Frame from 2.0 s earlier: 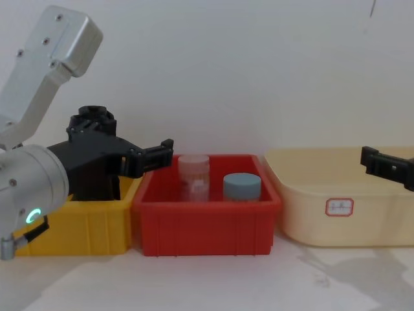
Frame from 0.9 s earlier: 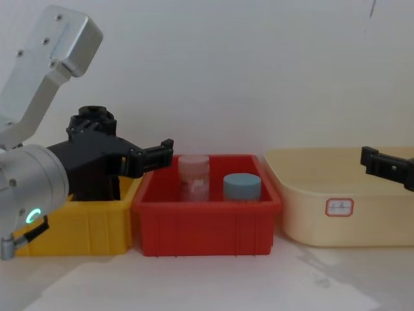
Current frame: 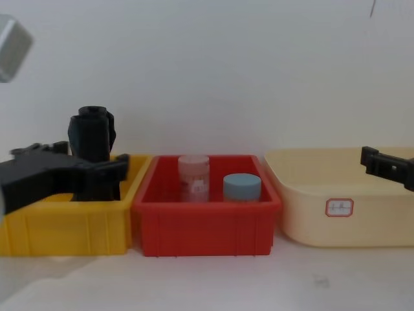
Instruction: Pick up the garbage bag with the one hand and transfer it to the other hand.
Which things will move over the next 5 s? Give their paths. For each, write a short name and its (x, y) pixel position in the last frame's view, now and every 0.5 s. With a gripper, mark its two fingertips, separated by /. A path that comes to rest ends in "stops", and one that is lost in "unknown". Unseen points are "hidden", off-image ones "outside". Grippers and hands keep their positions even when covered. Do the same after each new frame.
black garbage bag roll: (92, 174) (92, 174) (92, 174) (90, 173) (89, 173) (89, 162) (96, 123) (134, 84) (183, 78) (215, 75) (248, 71)
left gripper: (125, 168)/(65, 151) (91, 151)/(32, 141) (96, 147)/(43, 140) (105, 152)/(57, 145) (112, 155)/(74, 148) (109, 142)/(84, 137) (113, 100)/(89, 98) (152, 61)/(131, 61) (202, 54)/(183, 55) (235, 50)/(217, 52) (269, 47)/(250, 49)
right gripper: (364, 159)/(413, 149) (364, 159)/(413, 149) (364, 159)/(413, 149) (364, 159)/(413, 149) (364, 159)/(413, 149) (364, 159)/(413, 149) (364, 159)/(413, 149) (364, 159)/(413, 149) (358, 158)/(410, 147) (346, 153)/(399, 142) (333, 149)/(388, 137)

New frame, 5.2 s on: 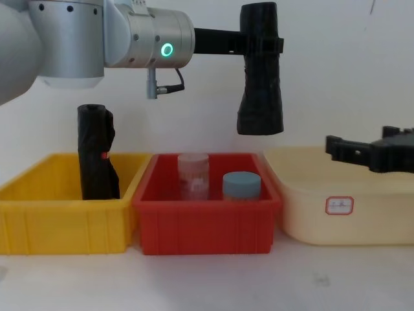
black garbage bag roll: (261, 70) (263, 70) (264, 70) (265, 70) (265, 70) (265, 70) (265, 70) (263, 70) (261, 69) (260, 69) (271, 64)
left gripper: (282, 45)/(264, 48) (285, 45)/(267, 48) (286, 45)/(268, 48) (287, 45)/(268, 48) (287, 45)/(268, 48) (287, 45)/(268, 48) (287, 45)/(268, 48) (287, 45)/(268, 48) (287, 45)/(268, 48) (289, 45)/(267, 48) (292, 42)/(264, 47)
right gripper: (328, 147)/(384, 135) (295, 134)/(349, 123) (264, 126)/(318, 114) (245, 121)/(296, 109) (241, 114)/(289, 105) (238, 108)/(281, 101) (235, 105)/(269, 101) (234, 106)/(261, 102) (234, 107)/(254, 103) (234, 106)/(251, 103) (246, 100)/(264, 98)

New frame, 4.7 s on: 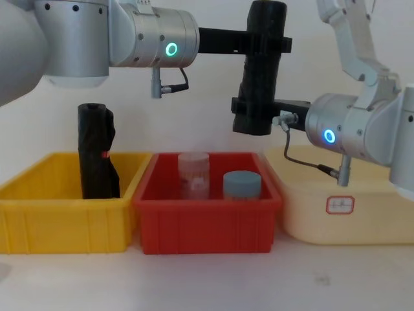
black garbage bag roll: (260, 69) (279, 60) (309, 69) (325, 104) (337, 145) (346, 176) (349, 192) stops
left gripper: (290, 45)/(265, 48) (294, 41)/(264, 47) (285, 28)/(249, 35) (260, 40)/(228, 44) (232, 58)/(206, 59) (206, 80)/(185, 76) (181, 105)/(165, 99) (177, 110)/(161, 103) (173, 113)/(158, 107) stops
right gripper: (234, 106)/(251, 102) (255, 97)/(272, 95) (287, 104)/(305, 101) (308, 113)/(331, 111) (327, 122)/(357, 121) (336, 127)/(372, 128) (331, 128)/(373, 128) (292, 129)/(333, 125) (258, 133)/(298, 125) (246, 145)/(286, 132) (233, 157)/(274, 139)

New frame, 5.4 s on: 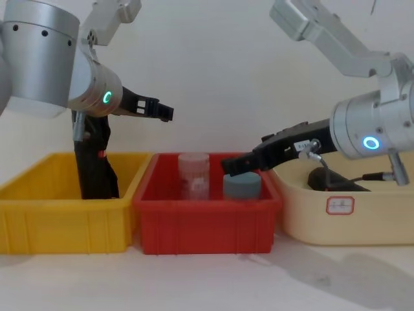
jar with blue lid: (241, 201) (241, 201) (241, 201) (242, 200) (243, 186) (252, 137) (288, 124) (312, 163) (303, 200) stops
left gripper: (172, 114)/(157, 108) (172, 114)/(157, 108) (172, 114)/(157, 108) (172, 114)/(157, 108) (172, 114)/(157, 108) (172, 114)/(157, 108) (172, 114)/(157, 108) (172, 114)/(157, 108) (172, 114)/(157, 108) (175, 112)/(160, 106) (185, 107)/(166, 101)
right gripper: (223, 167)/(264, 144) (221, 185)/(261, 160) (217, 192)/(255, 169) (220, 188)/(246, 173) (222, 170)/(244, 160) (232, 115)/(254, 109) (270, 83)/(297, 78) (308, 85)/(342, 81) (319, 84)/(356, 85) (318, 70)/(363, 76) (309, 68)/(364, 73)

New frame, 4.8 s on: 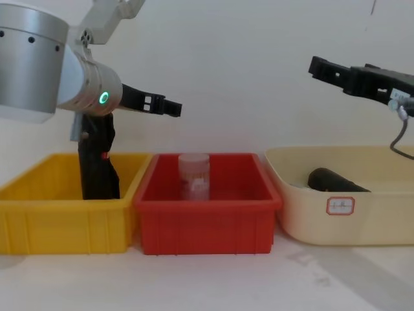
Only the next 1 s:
left gripper: (180, 110)/(163, 104) (191, 103)/(170, 98) (195, 100)/(173, 96)
right gripper: (312, 67)/(366, 73) (304, 69)/(360, 74) (301, 70)/(357, 75)

